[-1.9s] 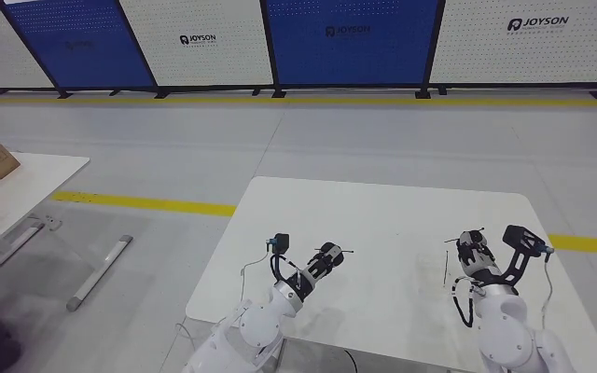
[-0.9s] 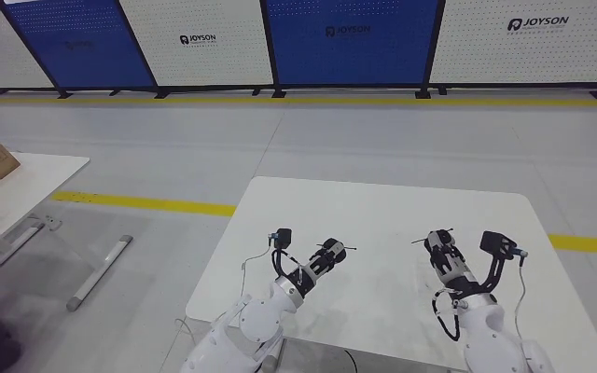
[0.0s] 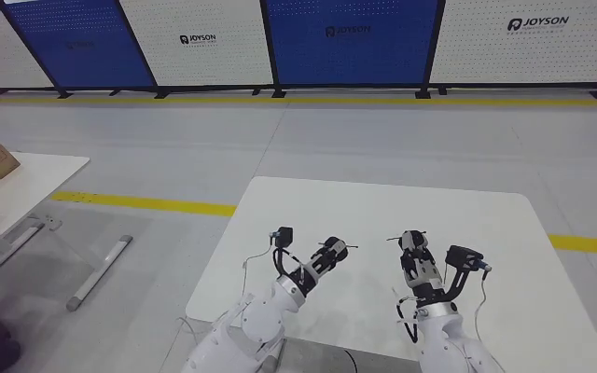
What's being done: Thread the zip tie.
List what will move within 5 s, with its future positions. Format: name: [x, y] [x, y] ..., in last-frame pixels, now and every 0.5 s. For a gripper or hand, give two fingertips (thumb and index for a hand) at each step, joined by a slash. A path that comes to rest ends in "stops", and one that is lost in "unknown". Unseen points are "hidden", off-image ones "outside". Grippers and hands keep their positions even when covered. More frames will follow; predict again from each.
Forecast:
black zip tie: [339, 244] [351, 245] stops
black zip tie: [407, 236] [404, 238] [391, 241] stops
robot's left gripper: [344, 240]/[344, 240] [356, 241]/[357, 241] stops
robot's right gripper: [404, 231]/[404, 231] [402, 233]/[402, 233] [389, 235]/[390, 235] stops

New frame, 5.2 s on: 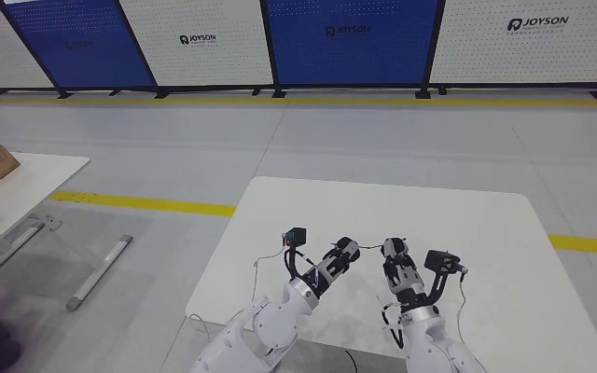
black zip tie: [387, 244] [382, 244] [379, 244] [381, 243] [377, 244] [379, 245] [377, 246] [375, 244] [377, 242] stops
robot's right gripper: [386, 239]/[386, 239] [383, 238]/[383, 238] [376, 239]/[376, 239] [380, 238]/[381, 238] [371, 240]/[385, 243] [378, 242]/[380, 243] [373, 242]/[373, 242] [367, 240]/[376, 242] [366, 244]/[393, 250] [379, 242]/[380, 242] [378, 242]/[378, 242]

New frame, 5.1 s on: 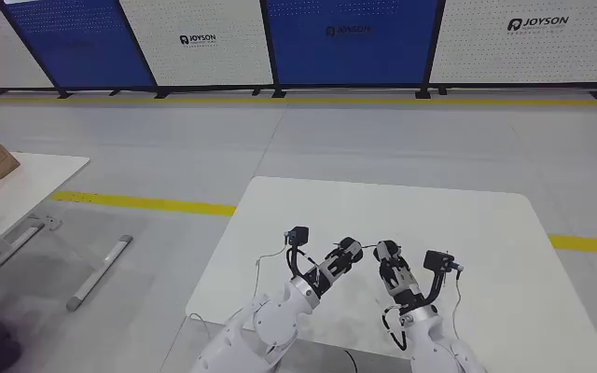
robot's left gripper: [360, 241]/[360, 241] [359, 241]/[362, 240] [360, 242]/[364, 240] [360, 241]/[364, 240] [363, 242]/[364, 242] [366, 243]/[367, 242] [356, 244]/[373, 240] [352, 244]/[371, 240] [366, 242]/[366, 242] [364, 239]/[364, 239] [355, 229]/[355, 228]
robot's right gripper: [378, 242]/[378, 242] [380, 241]/[380, 241] [379, 241]/[379, 241] [377, 242]/[377, 242] [376, 241]/[377, 241] [376, 242]/[376, 242] [379, 243]/[380, 243] [384, 242]/[384, 242] [380, 241]/[381, 241] [373, 241]/[385, 242] [366, 251]/[400, 256]

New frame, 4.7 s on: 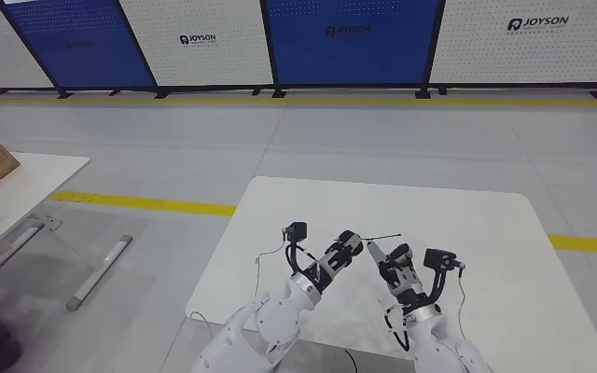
black zip tie: [380, 238] [379, 237] [379, 236] [380, 237] [384, 241] [389, 245] [386, 245] [383, 245] [380, 245] [372, 248] [366, 249]
robot's left gripper: [359, 234]/[359, 234] [355, 229]/[356, 229] [356, 229]/[356, 229] [361, 234]/[361, 233] [368, 239]/[368, 239] stops
robot's right gripper: [368, 244]/[395, 247] [368, 250]/[403, 255] [372, 253]/[417, 254] [367, 249]/[400, 248] [364, 249]/[392, 247] [367, 246]/[386, 245] [370, 247]/[381, 246] [376, 247]/[376, 247] [373, 249]/[373, 249] [372, 253]/[372, 253] [370, 255]/[370, 255]

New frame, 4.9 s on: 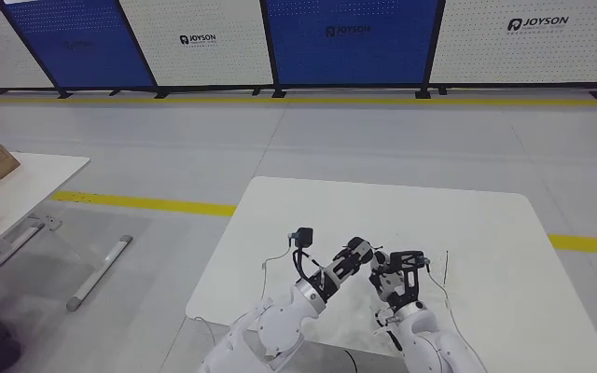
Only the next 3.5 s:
black zip tie: [361, 246] [360, 247] [354, 237] [345, 235] [344, 234] [332, 230] stops
black zip tie: [367, 249] [364, 250] [357, 240] [350, 240] [349, 238] [335, 231] stops
robot's left gripper: [369, 241]/[369, 241] [368, 242]/[369, 242] [359, 231]/[359, 231] [350, 230]/[350, 229] [349, 228]/[349, 228] [335, 223]/[335, 223] stops
robot's right gripper: [370, 255]/[371, 255] [368, 255]/[369, 255] [376, 246]/[402, 248] [456, 253]/[461, 263] [462, 250]/[461, 264] [504, 240]/[492, 264] stops

